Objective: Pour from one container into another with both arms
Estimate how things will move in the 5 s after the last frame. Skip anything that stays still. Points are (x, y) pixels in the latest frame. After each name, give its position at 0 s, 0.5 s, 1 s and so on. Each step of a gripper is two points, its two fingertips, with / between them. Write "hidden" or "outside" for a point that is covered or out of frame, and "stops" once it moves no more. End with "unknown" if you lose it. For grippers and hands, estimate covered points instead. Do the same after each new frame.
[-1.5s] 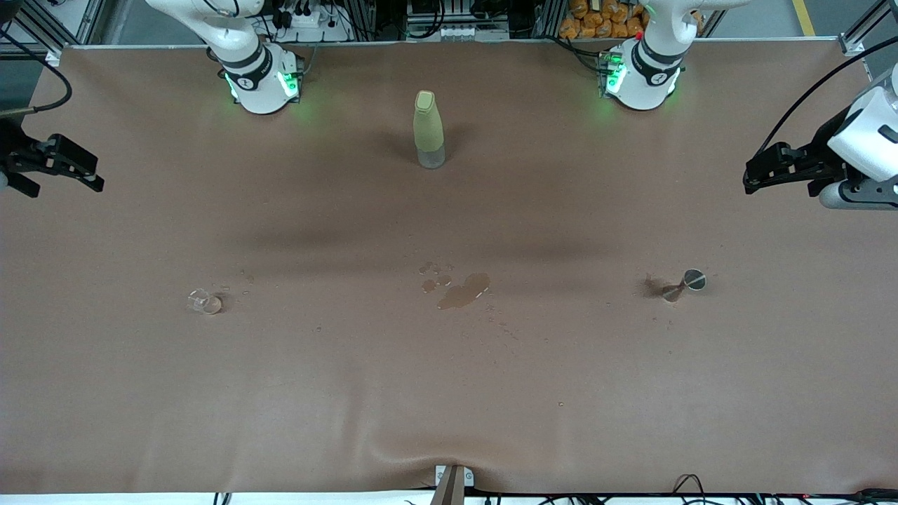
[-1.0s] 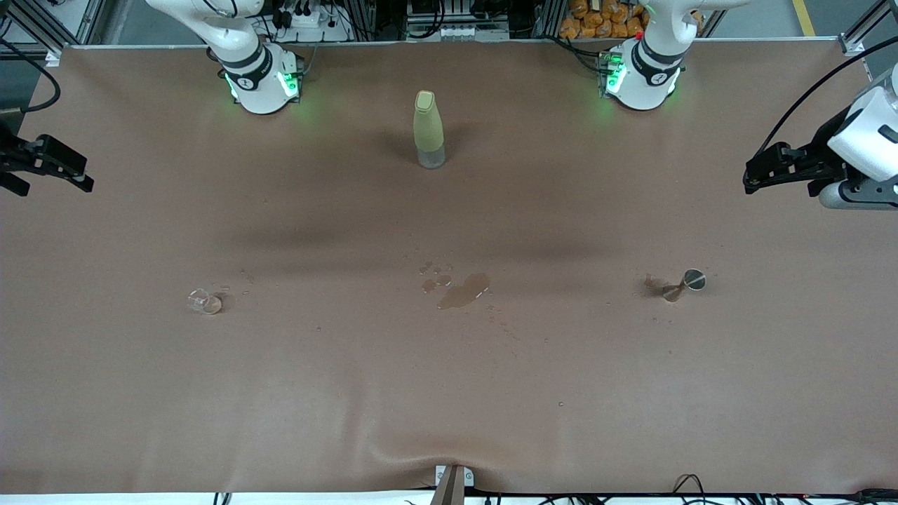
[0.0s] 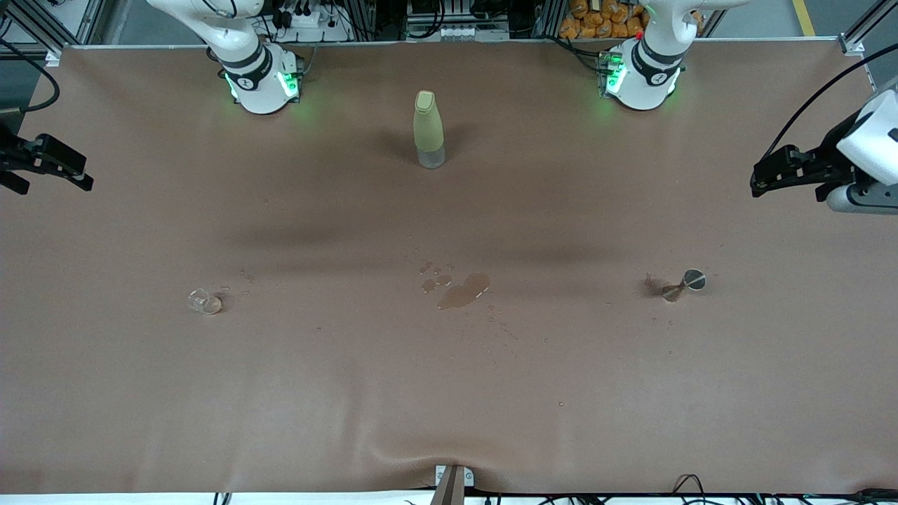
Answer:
robot's left gripper: (755, 194)/(814, 197) (781, 202)/(839, 208) (810, 210)/(863, 215) (806, 235)/(854, 239) (835, 233)/(879, 246) (842, 224)/(875, 253) (816, 229)/(840, 260) (822, 234)/(843, 269) (815, 247)/(837, 279) (801, 256)/(823, 289) (796, 256)/(814, 294)
robot's right gripper: (30, 190)/(89, 186) (32, 185)/(90, 182) (15, 185)/(75, 177) outside/(41, 167) outside outside outside/(18, 211) (50, 277)/(72, 235) (113, 290)/(128, 252) (147, 296)/(159, 260) (157, 302)/(173, 267)

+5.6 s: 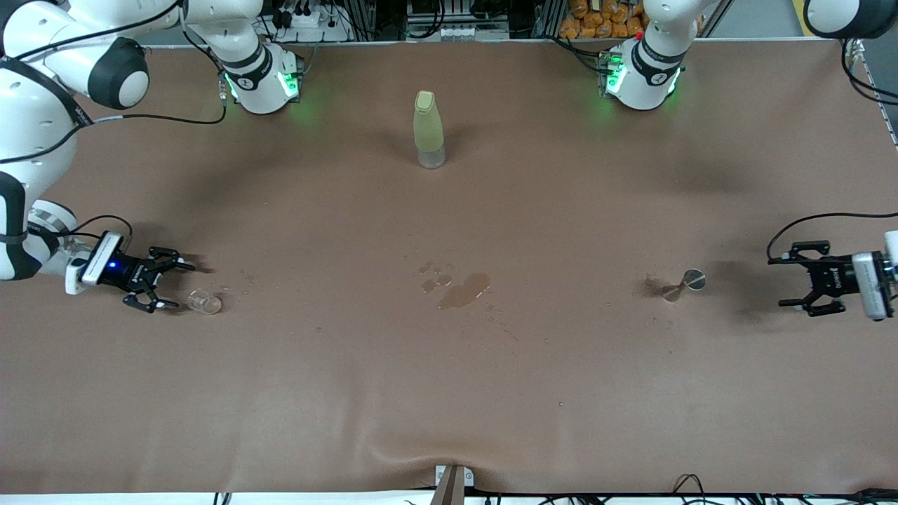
small clear glass cup: (205, 302) (205, 302) (205, 302) (205, 302) (205, 302) (209, 304) (212, 307) (217, 304) (222, 301) (225, 290) (228, 268)
metal jigger: (685, 285) (685, 285) (685, 285) (685, 285) (685, 285) (685, 285) (685, 285) (684, 286) (684, 288) (680, 292) (657, 297)
robot's left gripper: (767, 265)/(777, 304) (732, 272)/(738, 309) (731, 277)/(738, 315) (719, 274)/(724, 312) (693, 273)/(695, 309) (683, 274)/(684, 307) (681, 272)/(681, 303) (680, 273)/(680, 302) (678, 280)/(678, 295) (677, 283)/(677, 292) (655, 285)/(654, 294)
robot's right gripper: (177, 305)/(193, 271) (181, 310)/(198, 277) (184, 315)/(202, 282) (194, 320)/(212, 287) (205, 328)/(222, 295) (215, 328)/(229, 302) (230, 319)/(233, 314) (246, 318)/(248, 312) (253, 312)/(254, 305) (262, 296)/(262, 289) (257, 268)/(257, 260)

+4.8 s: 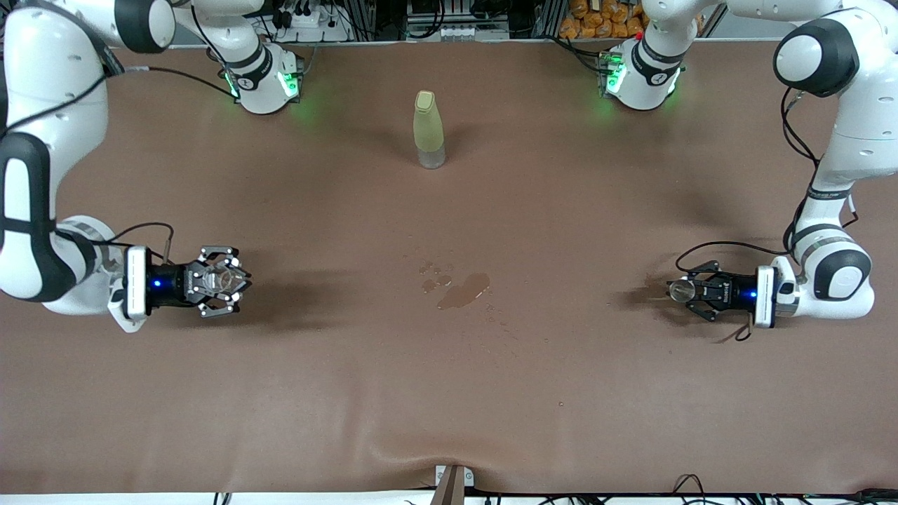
small clear glass cup: (226, 281) (231, 255) (254, 244) (281, 237) (320, 236) (359, 236) (396, 229) (401, 231) stops
metal jigger: (676, 295) (632, 298) (537, 290) (463, 284) (439, 280) (415, 276) (406, 272) (407, 275) stops
robot's left gripper: (668, 285)/(668, 293) (615, 286)/(614, 295) (516, 277)/(514, 286) (439, 276)/(439, 285) (413, 274)/(413, 283) (408, 273)/(408, 282) stops
robot's right gripper: (258, 283)/(258, 276) (264, 255)/(263, 247) (280, 241)/(280, 233) (310, 241)/(310, 234) (346, 244)/(346, 236) (390, 243)/(391, 236) (428, 236)/(429, 229) (432, 239)/(433, 232) stops

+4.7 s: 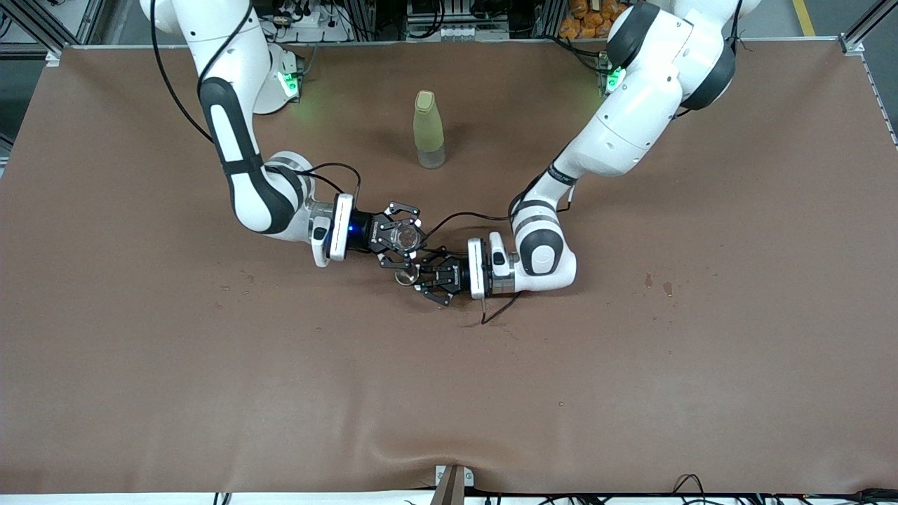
robot's right gripper: (436, 245)/(438, 238) (438, 243)/(438, 236) (438, 243)/(439, 236) (440, 239)/(441, 233) (444, 235)/(444, 229) (447, 225)/(447, 220) stops

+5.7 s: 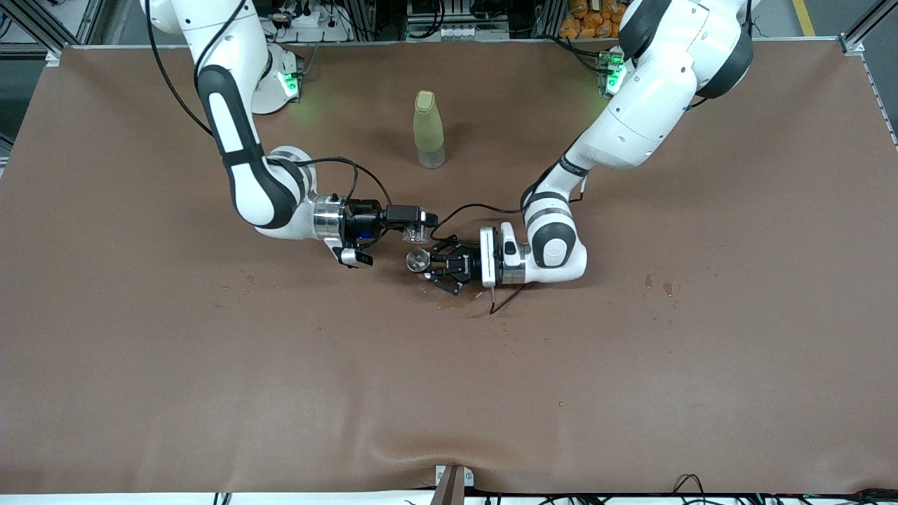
small clear glass cup: (415, 231) (413, 235) (406, 232) (367, 234) (297, 238) (236, 234) (205, 236) (202, 239) (216, 245) (235, 254) (242, 262)
metal jigger: (420, 265) (418, 261) (442, 273) (489, 290) (563, 297) (641, 290) (673, 284) (674, 283) stops
robot's left gripper: (412, 262)/(412, 271) (410, 256)/(410, 265) (424, 268)/(425, 277) (473, 290)/(474, 299) (555, 293)/(555, 303) (640, 284)/(640, 293) (658, 279)/(658, 288) (664, 278)/(665, 287) (669, 274)/(670, 291) (669, 271)/(671, 293) (683, 266)/(686, 293)
robot's right gripper: (448, 221)/(447, 220) (445, 225)/(444, 224) (445, 222)/(444, 221) (406, 222)/(406, 217) (332, 234)/(331, 226) (270, 238)/(269, 230) (228, 239)/(228, 232) (227, 243)/(228, 237) (245, 248)/(245, 242) (263, 259)/(264, 254) (266, 269)/(267, 263)

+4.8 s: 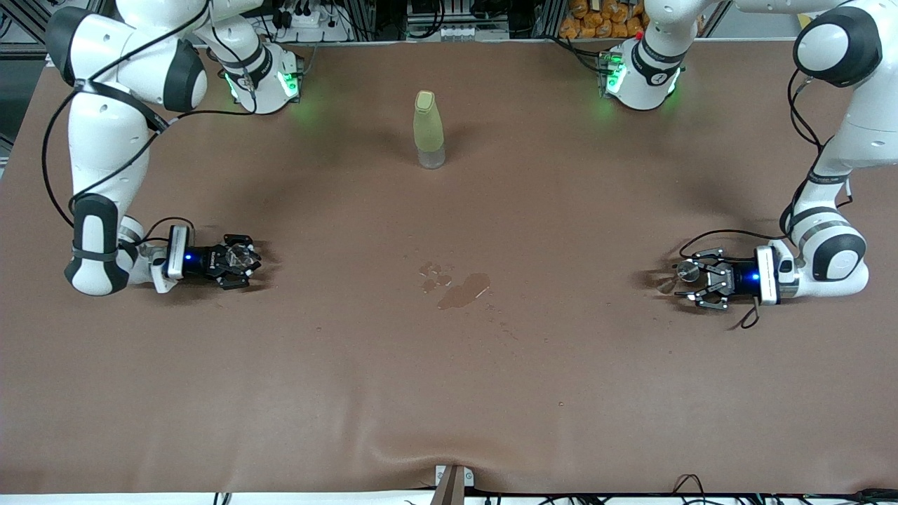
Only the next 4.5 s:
robot's left gripper: (675, 268)/(677, 294) (688, 264)/(691, 291) (722, 258)/(723, 285) (772, 240)/(773, 267) (829, 220)/(843, 247) (836, 209)/(863, 235) (837, 206)/(874, 229) (810, 202)/(859, 223) (785, 173)/(842, 180) (783, 166)/(843, 165)
robot's right gripper: (266, 264)/(266, 259) (266, 273)/(267, 267) (264, 283)/(264, 277) (258, 293)/(261, 266) (231, 294)/(235, 260) (183, 287)/(185, 249) (125, 264)/(128, 222) (71, 221)/(84, 180) (48, 172)/(76, 136) (39, 123)/(89, 100)

